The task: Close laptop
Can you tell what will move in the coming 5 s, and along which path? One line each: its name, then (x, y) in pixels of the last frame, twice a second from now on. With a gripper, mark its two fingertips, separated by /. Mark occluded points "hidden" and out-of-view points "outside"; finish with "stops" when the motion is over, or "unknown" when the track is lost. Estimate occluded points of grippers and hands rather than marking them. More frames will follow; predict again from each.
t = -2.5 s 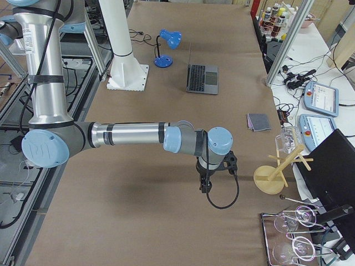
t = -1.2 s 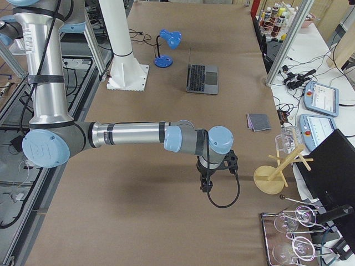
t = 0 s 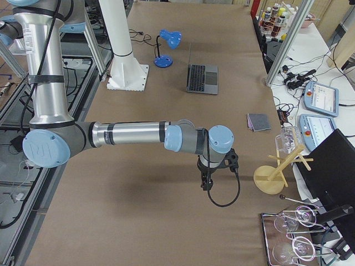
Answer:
left gripper: (206, 191)/(206, 188) (213, 169)/(213, 166) (220, 146)/(220, 144) (225, 124)/(225, 122) (211, 109)/(212, 107) (196, 97)/(196, 95) (185, 87)/(186, 85) (180, 80)/(180, 79) (179, 75)/(180, 74) (182, 71)/(182, 69) (184, 69)/(184, 67)
right gripper: outside outside outside (214, 10)/(215, 10) (208, 21)/(208, 20) (199, 31)/(199, 30) (191, 38)/(191, 37) (183, 41)/(184, 40) (181, 44)/(181, 42) (180, 46)/(181, 45) (179, 49)/(180, 48)

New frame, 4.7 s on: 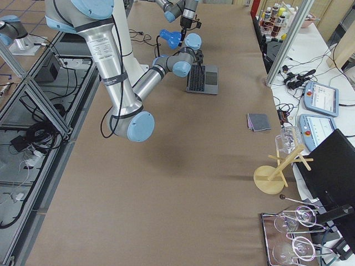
left gripper: (183, 70)/(183, 68) (184, 69)/(185, 67) (186, 68)/(187, 66) (189, 67)/(190, 66) (195, 67)/(195, 65) (201, 67)/(201, 66) (206, 70)/(206, 69) (210, 74)/(210, 72) (214, 78)/(215, 76) (216, 79)/(216, 78) (215, 82)/(216, 80)
right gripper: (179, 47)/(180, 46) (179, 50)/(180, 49) (181, 51)/(182, 50) (186, 50)/(188, 49) (192, 50)/(193, 49) (198, 51)/(199, 50) (204, 54)/(204, 53) (208, 57)/(208, 56) (210, 61)/(211, 60) (212, 63)/(213, 62) (213, 65)/(213, 64)

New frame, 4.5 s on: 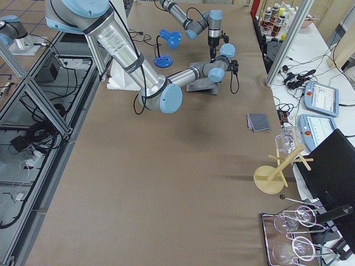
left gripper: (216, 79)/(216, 78) (215, 82)/(216, 80) (215, 84)/(215, 83) (218, 87)/(219, 85) (227, 89)/(228, 87) (236, 91)/(236, 90) (234, 116)/(235, 114) (229, 148)/(230, 146) (220, 172)/(221, 169) (206, 185)/(206, 183) (197, 193)/(197, 191)
right gripper: (212, 63)/(213, 62) (213, 65)/(213, 64) (213, 66)/(213, 65) (216, 62)/(216, 61) (223, 50)/(221, 49) (230, 38)/(227, 36) outside outside outside outside outside

